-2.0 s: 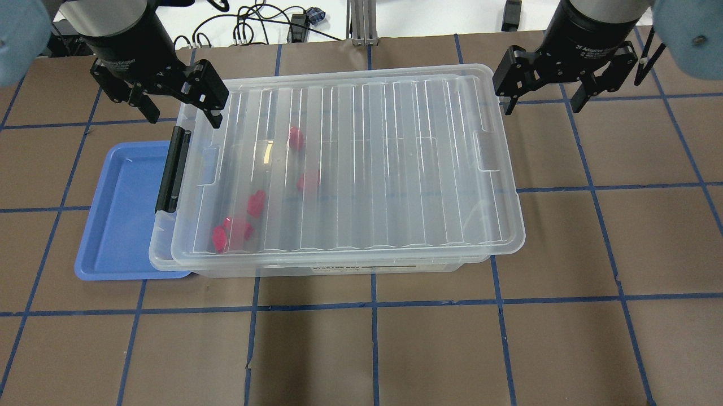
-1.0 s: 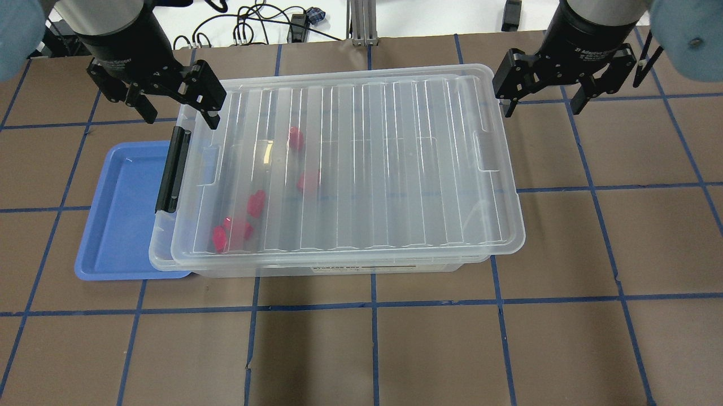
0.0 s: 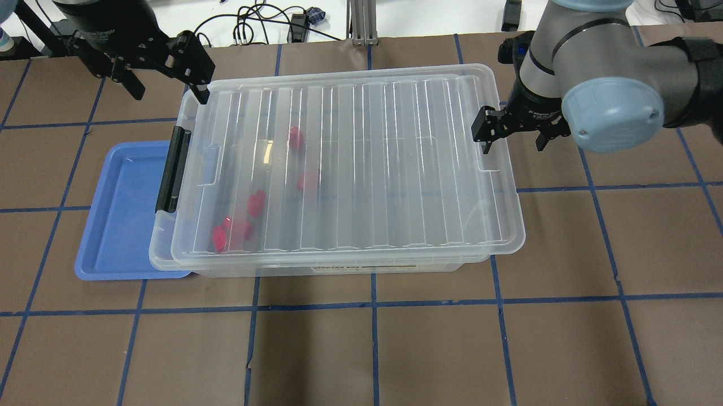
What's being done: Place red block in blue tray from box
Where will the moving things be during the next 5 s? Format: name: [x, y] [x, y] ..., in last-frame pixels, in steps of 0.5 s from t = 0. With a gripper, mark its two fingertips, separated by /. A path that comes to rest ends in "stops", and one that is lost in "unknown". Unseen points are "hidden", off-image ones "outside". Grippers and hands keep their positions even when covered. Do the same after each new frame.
clear plastic box lid: [345, 161] [349, 161] [355, 161] [380, 159] [414, 158] [432, 158] [442, 159] stops
robot's left gripper: [145, 95]/[204, 99] [147, 95]/[206, 99] [149, 95]/[207, 99] [151, 95]/[209, 98] [151, 96]/[210, 99] [157, 103]/[216, 103] [172, 113]/[229, 113] [201, 138]/[249, 143] [219, 167]/[260, 175] [223, 190]/[263, 195] [224, 201]/[263, 204]
robot's right gripper: [487, 148]/[536, 146] [489, 149]/[537, 146] [509, 148]/[559, 143] [535, 145]/[587, 139] [564, 141]/[618, 138] [581, 142]/[636, 140] [595, 145]/[651, 141] [597, 132]/[654, 127] [547, 97]/[604, 92] [525, 105]/[583, 102] [519, 104]/[578, 103]

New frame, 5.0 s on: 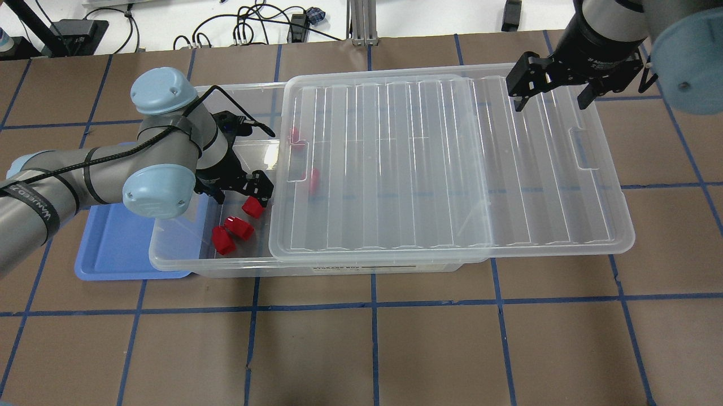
clear plastic box lid: [445, 159] [445, 159] [445, 159] [445, 159] [445, 159] [445, 159] [445, 159] [445, 159] [445, 159] [443, 159] [408, 160]
red block: [255, 204] [254, 205] [252, 204] [248, 193] [226, 169] [167, 139] [135, 147] [122, 182] [136, 202] stops
robot's left gripper: [224, 201]/[263, 204] [230, 205]/[268, 208] [236, 204]/[268, 207] [246, 203]/[260, 204] [233, 170]/[248, 171] [178, 131]/[195, 131] [105, 148]/[121, 147] [110, 185]/[125, 184] [125, 203]/[140, 202] [107, 194]/[140, 192] [82, 157]/[126, 155]
robot's right gripper: [519, 104]/[578, 103] [520, 107]/[579, 106] [522, 107]/[581, 106] [522, 108]/[581, 107] [522, 108]/[581, 107] [533, 107]/[591, 106] [614, 117]/[671, 112] [643, 156]/[695, 147] [628, 170]/[678, 161] [603, 165]/[652, 162] [562, 160]/[612, 161]

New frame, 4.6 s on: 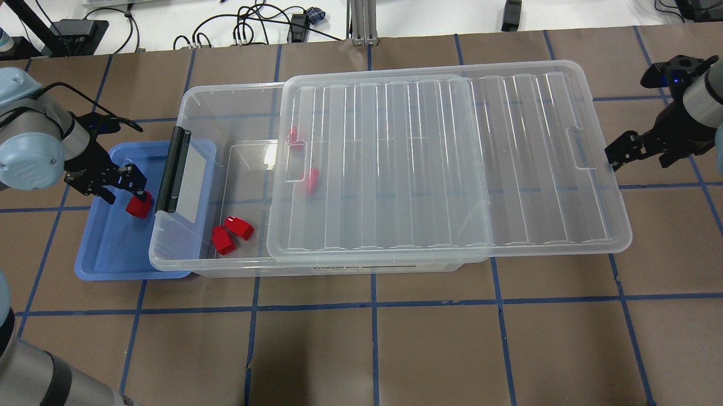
clear plastic box lid: [443, 159] [402, 160] [362, 161] [339, 161] stops
robot's left gripper: [101, 190]/[138, 187] [81, 152]/[126, 150] [105, 131]/[161, 130] [145, 133]/[206, 131] [131, 124]/[189, 121] [172, 128]/[229, 126] stops
robot's right gripper: [598, 164]/[647, 162] [556, 160]/[605, 161] [517, 161]/[566, 161] [508, 159]/[557, 158] [520, 132]/[573, 130] [508, 125]/[568, 123] stops

